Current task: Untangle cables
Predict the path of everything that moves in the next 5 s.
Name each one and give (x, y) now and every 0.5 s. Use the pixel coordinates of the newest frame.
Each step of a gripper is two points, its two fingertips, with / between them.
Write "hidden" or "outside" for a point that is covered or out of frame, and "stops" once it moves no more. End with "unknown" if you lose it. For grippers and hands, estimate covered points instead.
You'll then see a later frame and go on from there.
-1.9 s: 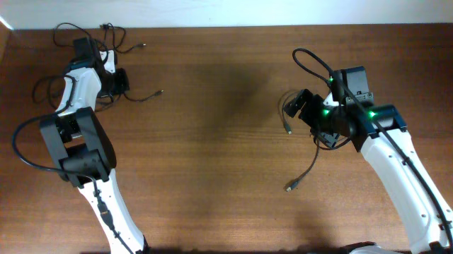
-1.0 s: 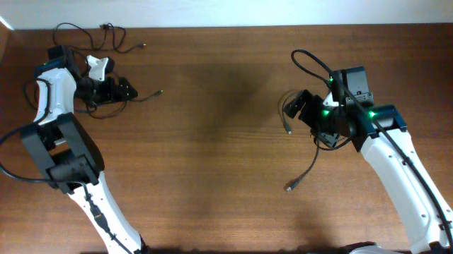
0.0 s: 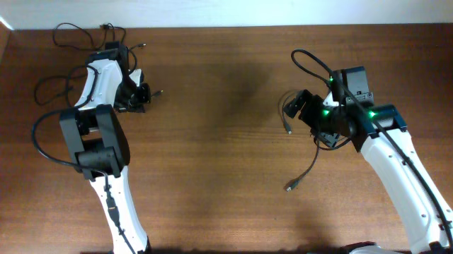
short black USB cable: (319, 130) (319, 130) (319, 130) (319, 130) (318, 130) (315, 129) (302, 126) (294, 133) (292, 128) (285, 121) (281, 120)
robot's left gripper: (143, 111)/(143, 111) (140, 95)/(140, 95) (149, 65)/(174, 57) (222, 85)/(251, 94) (220, 90)/(249, 98) (220, 92)/(249, 100) (273, 103)/(280, 105) (284, 116)/(293, 119) (277, 116)/(277, 116) (260, 109)/(263, 109) (244, 104)/(253, 105)
robot's right gripper: (286, 108)/(311, 129) (286, 109)/(311, 130) (287, 109)/(313, 130) (364, 123)/(388, 150) (337, 128)/(346, 135) (331, 129)/(331, 129) (307, 118)/(307, 118) (299, 119)/(299, 119) (304, 117)/(304, 117) (322, 128)/(322, 128) (328, 131)/(328, 131)

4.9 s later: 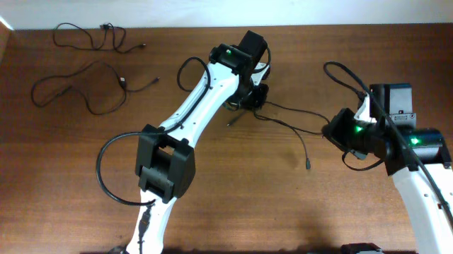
short black USB cable: (284, 120) (271, 121) (264, 115) (260, 113) (260, 113) (260, 114) (271, 120) (282, 125) (282, 125) (279, 124) (269, 123)
robot's left gripper: (253, 107)/(256, 107) (236, 101)/(243, 101) (218, 62)/(223, 61) (221, 90)/(243, 91) (197, 87)/(228, 86) (197, 87)/(228, 86) (212, 88)/(241, 87) (227, 87)/(252, 88) (225, 88)/(250, 89) (225, 88)/(250, 89) (235, 88)/(258, 87)
robot's right gripper: (325, 129)/(325, 130) (324, 131)/(324, 131) (323, 128)/(324, 128) (303, 117)/(328, 134) (290, 128)/(306, 136) (293, 128)/(306, 134) (288, 100)/(288, 100) (297, 105)/(316, 113) (317, 134)/(337, 140) (322, 139)/(327, 140) (304, 112)/(304, 112)

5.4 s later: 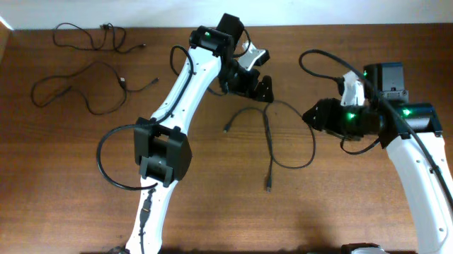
short black USB cable: (275, 136) (275, 136) (279, 131) (288, 121) (299, 114) (309, 107) (304, 102) (287, 97) (271, 93) (248, 94) (230, 97)
robot's left gripper: (248, 94)/(273, 99) (258, 127)/(274, 129) (269, 131)/(269, 131) (290, 112)/(290, 112) (290, 105)/(290, 105) (250, 95)/(257, 96) (289, 100)/(297, 100) (288, 99)/(296, 101) (236, 80)/(242, 81) (193, 67)/(199, 67) (238, 98)/(254, 103)
robot's right gripper: (305, 117)/(321, 124) (305, 119)/(327, 129) (306, 119)/(328, 129) (309, 110)/(335, 126) (324, 125)/(329, 127) (321, 105)/(322, 105) (304, 85)/(304, 86) (297, 74)/(297, 74) (317, 89)/(317, 89) (353, 107)/(353, 107) (342, 106)/(353, 118)

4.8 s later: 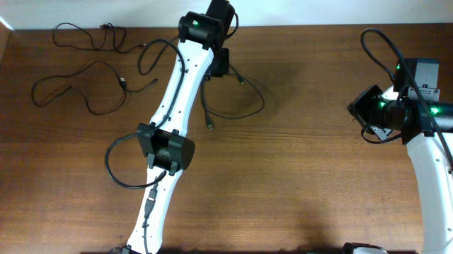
short black USB cable: (230, 97) (230, 97) (235, 100) (260, 96) (300, 84) (294, 87) (315, 87) (305, 88) (296, 87) (295, 79) (293, 72)
robot's left gripper: (207, 73)/(217, 73) (248, 102)/(266, 112) (254, 116)/(255, 117) (297, 60)/(297, 60) (304, 67)/(304, 67) (304, 68)/(304, 68) (276, 53)/(276, 53) (231, 41)/(231, 41) (230, 40)/(230, 40) (241, 37)/(241, 37) (293, 38)/(293, 38)
robot's right gripper: (349, 106)/(355, 114) (340, 107)/(351, 118) (339, 108)/(350, 120) (328, 101)/(337, 112) (309, 74)/(314, 83) (286, 54)/(293, 61) (347, 85)/(347, 85) (320, 93)/(320, 93) (347, 93)/(347, 93) (350, 87)/(363, 94) (317, 85)/(328, 91)

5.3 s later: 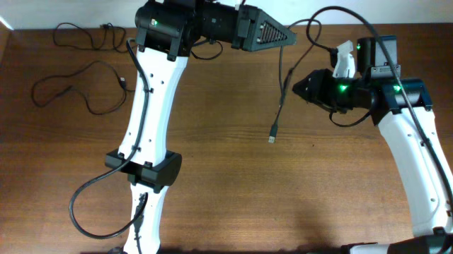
short black USB cable: (292, 68) (290, 64) (287, 59) (286, 58) (286, 57) (283, 57) (280, 59) (291, 61) (303, 54) (309, 46) (309, 52)
robot's left gripper: (294, 39)/(294, 39) (282, 17)/(282, 17) (285, 18)/(285, 18) (287, 17)/(287, 17) (283, 16)/(283, 16) (281, 22)/(281, 22) (261, 32)/(261, 32) (270, 45)/(270, 45) (305, 50)/(305, 50) (297, 44)/(297, 44) (317, 58)/(317, 58)
robot's right gripper: (295, 88)/(306, 93) (284, 99)/(293, 106) (280, 98)/(288, 102) (277, 98)/(284, 102) (271, 99)/(275, 101) (279, 98)/(279, 98) (303, 89)/(303, 89) (312, 70)/(312, 70) (309, 60)/(309, 60) (326, 54)/(326, 54) (306, 46)/(306, 46)

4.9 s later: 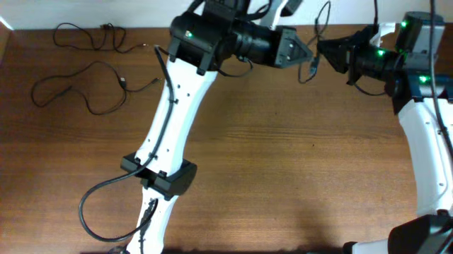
short black USB cable: (314, 47) (286, 75) (264, 83) (202, 85) (143, 113) (102, 137) (83, 143) (71, 145) (62, 152) (61, 156) (61, 156)
robot's left gripper: (309, 55)/(309, 55) (295, 39)/(295, 39) (272, 38)/(272, 38) (188, 41)/(188, 41) (111, 89)/(111, 89) (27, 128)/(27, 128) outside/(14, 131) outside outside (59, 133)/(74, 118) (81, 149)/(91, 134)
robot's right gripper: (317, 46)/(317, 46) (290, 50)/(303, 70) (288, 76)/(310, 94) (297, 93)/(324, 113) (303, 96)/(333, 114) (303, 97)/(333, 114) stops

